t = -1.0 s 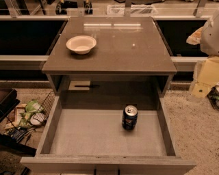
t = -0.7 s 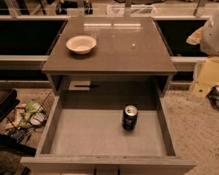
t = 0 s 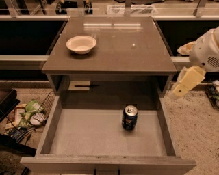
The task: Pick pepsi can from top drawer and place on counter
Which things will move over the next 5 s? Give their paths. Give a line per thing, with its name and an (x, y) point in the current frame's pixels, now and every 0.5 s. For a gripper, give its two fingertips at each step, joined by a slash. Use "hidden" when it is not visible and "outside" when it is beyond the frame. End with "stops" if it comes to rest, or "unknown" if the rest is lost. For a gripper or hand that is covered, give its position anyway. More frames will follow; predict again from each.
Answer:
blue pepsi can: (130, 118) (130, 118) (130, 118) (130, 118) (130, 118) (130, 118) (130, 118) (130, 117) (131, 117) (154, 92) (178, 68)
robot gripper with yellow fingers: (171, 97)/(178, 51) (157, 102)/(170, 62) (144, 112)/(161, 76) (134, 120)/(152, 83) (126, 122)/(144, 85) (121, 125)/(138, 90) (120, 127)/(134, 95) (121, 122)/(130, 102) (122, 119)/(130, 104) (144, 94)/(152, 79) (166, 68)/(174, 54)

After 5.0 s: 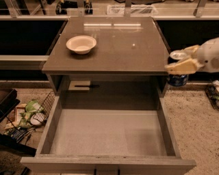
blue pepsi can: (178, 68) (183, 51) (172, 33) (163, 10) (148, 11) (135, 19) (130, 29) (126, 36) (124, 39) stops
robot gripper with yellow fingers: (166, 68)/(174, 54) (172, 48)/(180, 36) (162, 28)/(170, 21) (153, 4)/(160, 2) (138, 6)/(145, 2) (125, 15)/(131, 8) (120, 25)/(126, 18) (117, 33)/(122, 26) (115, 36)/(120, 28) (114, 36)/(120, 28) (112, 38)/(121, 25)

